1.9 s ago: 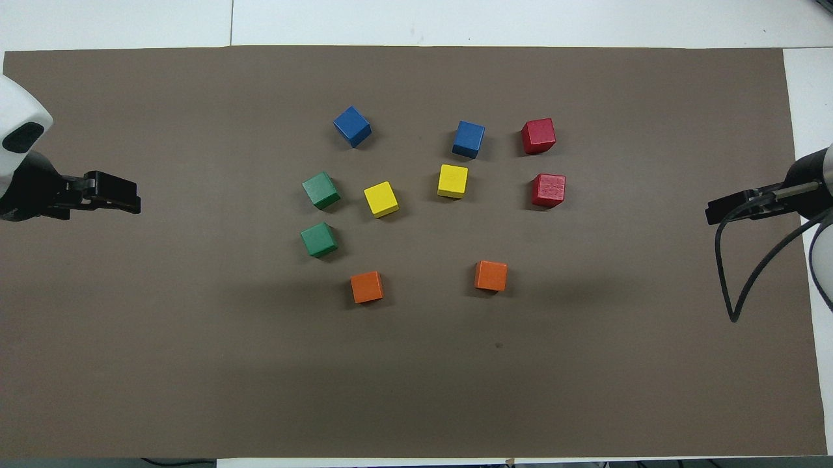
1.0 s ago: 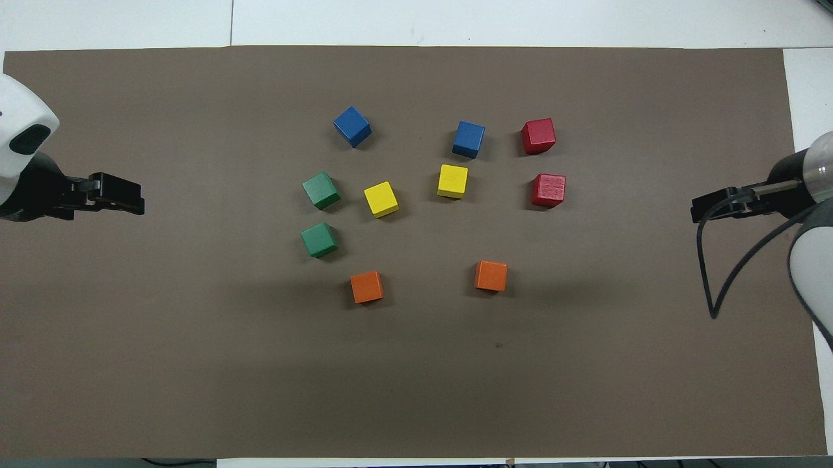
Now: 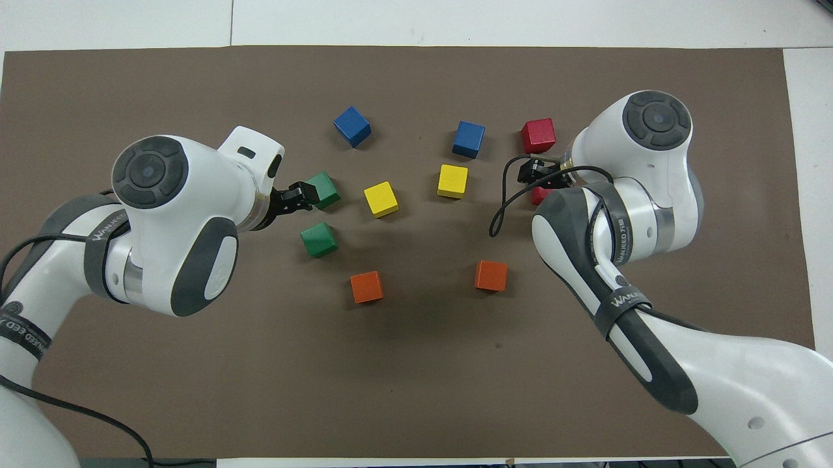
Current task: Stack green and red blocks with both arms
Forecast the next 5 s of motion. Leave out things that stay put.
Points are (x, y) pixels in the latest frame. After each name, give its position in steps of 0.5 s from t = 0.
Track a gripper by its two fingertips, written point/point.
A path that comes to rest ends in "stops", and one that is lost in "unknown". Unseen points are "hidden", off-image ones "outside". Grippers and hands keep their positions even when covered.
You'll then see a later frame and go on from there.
green block: (319, 241) (319, 241) (318, 241) (290, 238) (178, 226) (167, 222) (167, 222) (167, 222) (167, 222) hidden hidden
red block: (548, 190) (548, 190) (548, 190) (555, 189) (586, 183) (667, 189) (662, 196) stops
robot's left gripper: (304, 202)/(256, 219) (333, 225)/(289, 243) (337, 224)/(298, 240) (296, 224)/(271, 233) (183, 215)/(155, 215) (180, 214)/(154, 214) (185, 209)/(143, 210) (239, 137)/(192, 159) (315, 153)/(277, 181) (332, 170)/(294, 193) (331, 180)/(303, 197)
robot's right gripper: (579, 196)/(532, 184) (572, 195)/(527, 185) (570, 198)/(526, 189) (560, 197)/(534, 192) (592, 189)/(565, 188) (679, 195)/(651, 196) (674, 200)/(648, 202) (689, 197)/(644, 200) (710, 167)/(656, 173) (614, 138)/(562, 137) (567, 120)/(520, 119)

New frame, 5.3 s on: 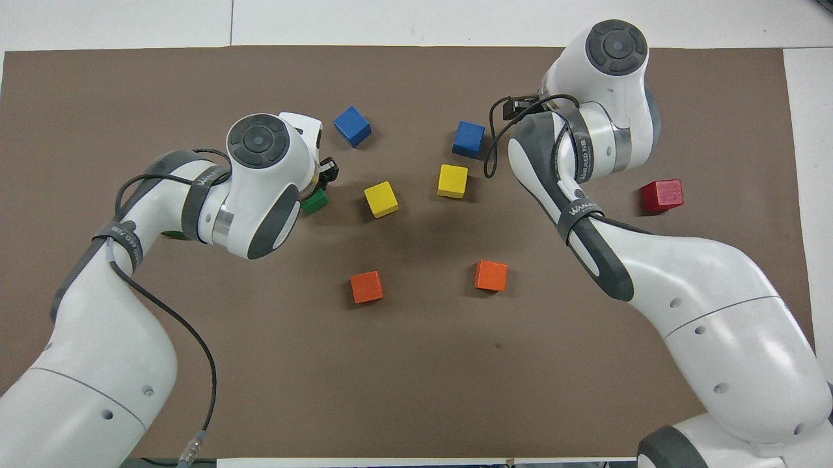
green block: (311, 198) (196, 204) (146, 212) stops
red block: hidden hidden hidden (631, 135) (682, 175) (694, 197) (682, 197) (675, 192) (675, 188) stops
robot's left gripper: (317, 184)/(295, 198) (202, 193)/(172, 198) (160, 205)/(131, 205) (165, 212)/(138, 210) (166, 211)/(139, 209) (172, 216)/(137, 214) (161, 217)/(110, 214) (129, 219)/(71, 216) (128, 220)/(67, 222) (131, 228)/(70, 231) (131, 234)/(69, 237)
robot's right gripper: (562, 118)/(517, 118) (559, 135)/(517, 141) (551, 138)/(527, 142) (599, 134)/(572, 137) (699, 186)/(669, 190) (701, 201)/(673, 205) (693, 202)/(666, 206) (681, 194)/(654, 199) (681, 189)/(654, 193) (683, 185)/(655, 189) (694, 189)/(648, 196)

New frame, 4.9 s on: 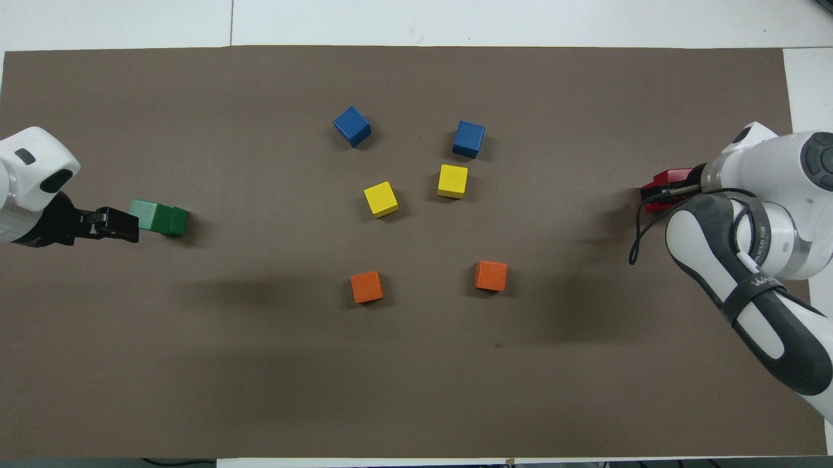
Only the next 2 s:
robot's left gripper: (131, 234)/(69, 237) (137, 230)/(76, 233) (145, 229)/(84, 230) (132, 221)/(68, 222) (111, 215)/(42, 217)
robot's right gripper: (694, 190)/(647, 196) (722, 184)/(671, 191) (766, 189)/(707, 197) (785, 198)/(722, 208) (796, 210)/(731, 221)

